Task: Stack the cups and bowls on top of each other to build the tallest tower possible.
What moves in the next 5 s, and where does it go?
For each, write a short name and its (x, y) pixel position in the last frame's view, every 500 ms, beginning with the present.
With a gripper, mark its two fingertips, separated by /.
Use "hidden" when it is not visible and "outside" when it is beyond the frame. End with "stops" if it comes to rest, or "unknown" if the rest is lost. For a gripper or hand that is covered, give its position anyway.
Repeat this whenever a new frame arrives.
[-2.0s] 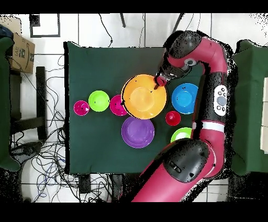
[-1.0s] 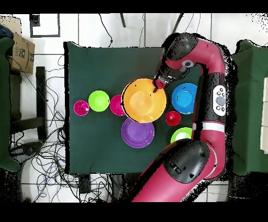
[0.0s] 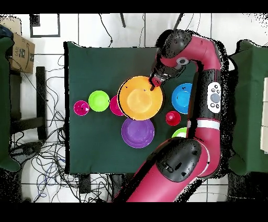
large orange bowl: (140, 98) (139, 96) (143, 96) (149, 102) (160, 103) (162, 103) (162, 103) (163, 103) (163, 102) (156, 104) (150, 104)
gripper: (152, 88)/(152, 88) (153, 87)/(153, 87) (156, 86)/(156, 86) (155, 88)/(159, 84) (156, 89)/(160, 84) (156, 89)/(160, 84) (154, 90)/(158, 85) (152, 91)/(156, 86) (151, 91)/(154, 86) (151, 87)/(151, 87) (153, 91)/(153, 91)

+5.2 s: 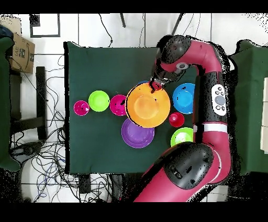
large orange bowl: (148, 105) (145, 106) (145, 106) (142, 100) (141, 96) (142, 95) (141, 97) (139, 97) (139, 97) (141, 99) (143, 104)
gripper: (153, 91)/(153, 91) (153, 94)/(153, 94) (153, 94)/(153, 94) (153, 90)/(153, 90) (154, 86)/(154, 86) (156, 85)/(156, 85) (153, 86)/(153, 86) (150, 87)/(150, 87) (151, 87)/(151, 87) (152, 87)/(152, 87) (148, 91)/(151, 86)

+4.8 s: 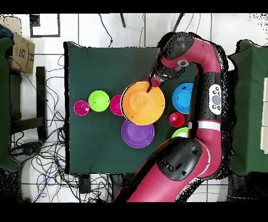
large orange bowl: (143, 103) (144, 104) (144, 105) (144, 104) (142, 104) (134, 103) (121, 94) (121, 85) (126, 85) (130, 85) (132, 84)
small blue bowl: hidden (145, 92) (145, 92) (145, 92) (145, 92) (144, 93) (142, 97) (144, 102) (147, 104) (150, 105) (150, 105)
purple cup: hidden hidden hidden hidden hidden hidden (140, 96) (141, 98) (148, 102) (153, 108) (150, 106)
gripper: (149, 90)/(152, 86) (147, 91)/(150, 86) (146, 90)/(150, 86) (146, 90)/(150, 86) (144, 90)/(147, 85) (137, 90)/(141, 85) (133, 92)/(136, 88) (134, 91)/(138, 87) (139, 89)/(143, 86) (141, 87)/(145, 83) (141, 78)/(144, 74)

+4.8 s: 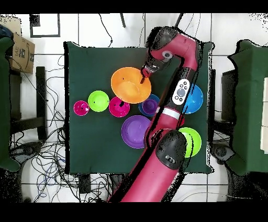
large orange bowl: (131, 85) (134, 83) (136, 80) (138, 78) (137, 78) (134, 83) (132, 87) (130, 87) (130, 86) (130, 83) (130, 81)
small pink bowl: (119, 106) (119, 106) (119, 106) (119, 106) (119, 106) (119, 109) (118, 110) stops
gripper: (141, 81)/(145, 78) (139, 72)/(143, 67) (137, 68)/(141, 63) (136, 66)/(140, 61) (136, 65)/(140, 60) (135, 72)/(139, 69) (135, 78)/(139, 75) (132, 77)/(136, 74) (131, 73)/(135, 69) (131, 68)/(135, 64) (131, 66)/(136, 63)

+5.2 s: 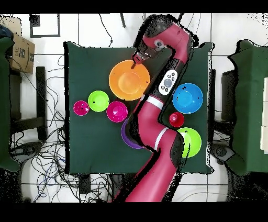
large orange bowl: (129, 80) (127, 75) (128, 74) (131, 72) (138, 72) (150, 75) (166, 87) (181, 98) (179, 98) (174, 100) (172, 103)
gripper: (132, 66)/(136, 62) (134, 62)/(134, 62) (136, 62)/(136, 62) (141, 61)/(141, 61) (148, 58)/(148, 58) (155, 55)/(155, 55) (166, 66)/(166, 66) (180, 78)/(180, 78) (179, 76)/(179, 76) (174, 81)/(174, 81) (176, 84)/(176, 84)

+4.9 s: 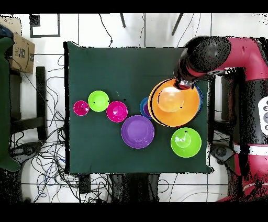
large orange bowl: (174, 103) (169, 105) (161, 109) (156, 111) (155, 112) (157, 112) (158, 110) (158, 109) (157, 109) (156, 109) (153, 107)
gripper: (176, 83)/(176, 83) (172, 88)/(172, 88) (167, 93)/(167, 93) (163, 96)/(163, 96) (163, 95)/(163, 95) (166, 97)/(166, 97) (168, 94)/(168, 94) (167, 92)/(167, 92) (165, 93)/(165, 93) (164, 92)/(164, 92) (160, 91)/(160, 91)

